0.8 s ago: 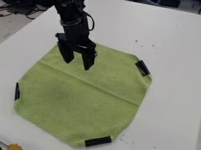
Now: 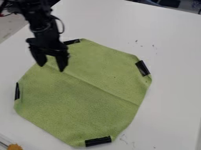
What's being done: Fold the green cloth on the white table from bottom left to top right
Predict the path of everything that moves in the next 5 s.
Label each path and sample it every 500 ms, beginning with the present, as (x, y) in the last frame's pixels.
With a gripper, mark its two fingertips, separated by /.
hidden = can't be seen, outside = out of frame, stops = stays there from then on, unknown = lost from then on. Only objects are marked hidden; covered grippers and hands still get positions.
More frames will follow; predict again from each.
green cloth: (83, 92) (83, 92) (83, 92) (82, 92) (78, 92) (79, 91) (88, 90) (96, 89) (100, 87) stops
black robot gripper: (42, 66)/(62, 71) (26, 78)/(45, 82) (11, 90)/(29, 93) (5, 93)/(22, 97) (12, 93)/(16, 94) (20, 83)/(23, 83) (51, 77)/(54, 78) (81, 72)/(85, 72) (95, 68)/(98, 69) (99, 67)/(117, 68) (97, 69)/(120, 71)

